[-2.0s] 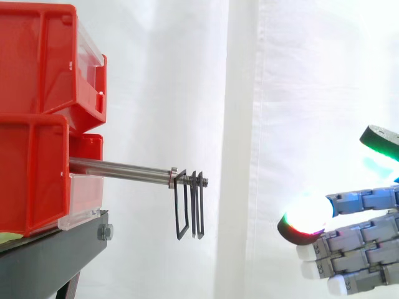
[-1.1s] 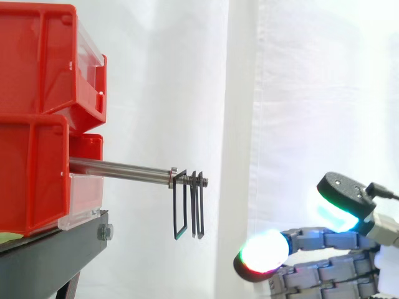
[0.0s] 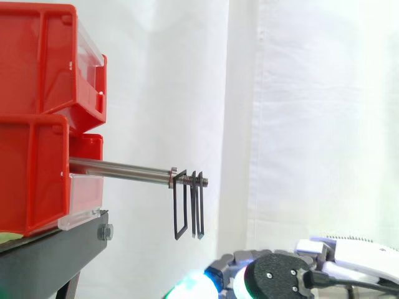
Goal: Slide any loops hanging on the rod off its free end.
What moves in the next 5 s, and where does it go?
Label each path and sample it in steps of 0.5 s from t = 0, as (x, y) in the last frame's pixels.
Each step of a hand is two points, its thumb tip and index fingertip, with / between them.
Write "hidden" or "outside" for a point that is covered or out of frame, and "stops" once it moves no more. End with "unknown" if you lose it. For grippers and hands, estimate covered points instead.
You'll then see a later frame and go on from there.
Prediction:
robot hand with glowing fingertips: (238, 287)/(175, 298) (213, 273)/(153, 290) (214, 245)/(152, 265) (211, 231)/(150, 252) (208, 216)/(149, 238) (206, 229)/(144, 250) (204, 250)/(139, 268) (204, 248)/(131, 263) (203, 239)/(124, 254) (203, 228)/(124, 244) (203, 217)/(124, 235)

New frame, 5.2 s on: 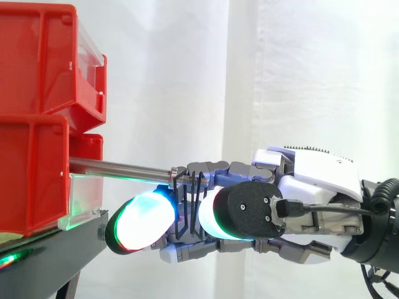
black rectangular loop: (181, 204) (181, 204) (181, 204) (181, 204) (181, 204) (181, 204) (184, 204) (185, 204) (187, 201) (190, 197) (193, 193)
black rectangular loop: (193, 204) (193, 204) (193, 204) (193, 204) (193, 204) (193, 204) (194, 204) (195, 204) (196, 201) (198, 197) (200, 193)
black rectangular loop: (201, 206) (200, 205) (200, 205) (200, 205) (200, 205) (200, 205) (201, 206) (201, 206) (202, 202) (204, 199) (207, 195)
robot hand with glowing fingertips: (203, 213)/(125, 232) (209, 201)/(132, 225) (212, 196)/(144, 222) (212, 199)/(152, 223) (211, 202)/(155, 223) (209, 209)/(158, 227) (205, 216)/(160, 236) (202, 213)/(158, 236) (203, 209)/(163, 234) (204, 205)/(170, 231) (207, 201)/(178, 229)

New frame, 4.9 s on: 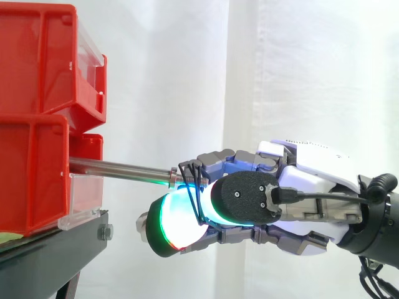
black rectangular loop: (192, 194) (199, 192) (212, 192) (227, 187) (237, 184) (236, 189) (244, 184) (255, 172) (258, 174) (260, 178) (263, 184)
black rectangular loop: (199, 194) (205, 192) (218, 191) (233, 187) (245, 185) (247, 189) (255, 183) (265, 174) (271, 178) stops
black rectangular loop: (205, 196) (213, 195) (226, 194) (241, 192) (253, 192) (255, 201) (266, 193) (281, 178) (292, 183) hidden hidden
robot hand with glowing fingertips: (205, 202)/(176, 229) (216, 198)/(186, 228) (229, 196)/(201, 228) (243, 188)/(219, 220) (254, 180)/(234, 212) (253, 175)/(238, 208) (258, 175)/(246, 202) (261, 165)/(254, 190) (265, 164)/(256, 187) (261, 161)/(257, 187) (261, 161)/(257, 186)

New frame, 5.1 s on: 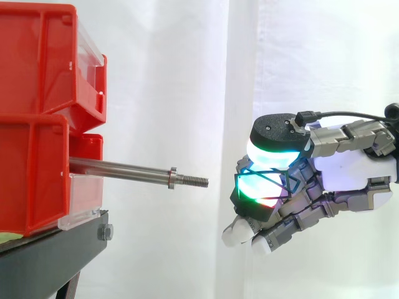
black rectangular loop: (263, 185) (262, 184) (263, 188) (265, 192) (265, 194) (266, 191) (268, 188) (268, 188) hidden hidden hidden
black rectangular loop: (273, 179) (272, 178) (274, 182) (275, 187) (276, 189) (278, 183) (278, 178) (277, 177) (276, 175) stops
robot hand with glowing fingertips: (262, 161)/(257, 186) (261, 160)/(257, 184) (263, 164)/(259, 187) (265, 169)/(260, 189) (266, 171)/(261, 191) (266, 166)/(262, 187) (266, 161)/(263, 184) (266, 161)/(263, 184) (265, 163)/(262, 185) (265, 161)/(262, 185) (264, 154)/(262, 183)

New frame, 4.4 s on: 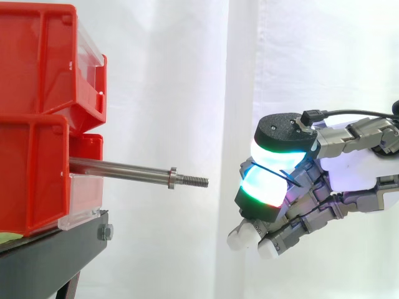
robot hand with glowing fingertips: (266, 162)/(262, 185) (264, 155)/(262, 183) (263, 149)/(262, 182) (262, 144)/(261, 181) (263, 149)/(261, 182) (264, 154)/(261, 183) (264, 156)/(261, 183) (265, 158)/(261, 183) (263, 157)/(264, 183) (263, 157)/(264, 183) (262, 163)/(263, 188)

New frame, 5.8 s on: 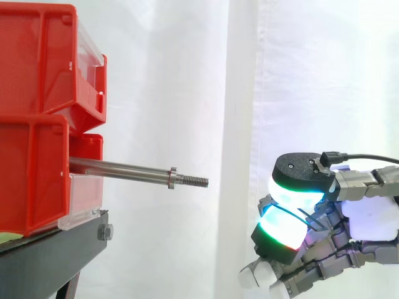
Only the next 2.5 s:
robot's hand: (297, 245) (298, 246) (301, 246) (308, 248) stops

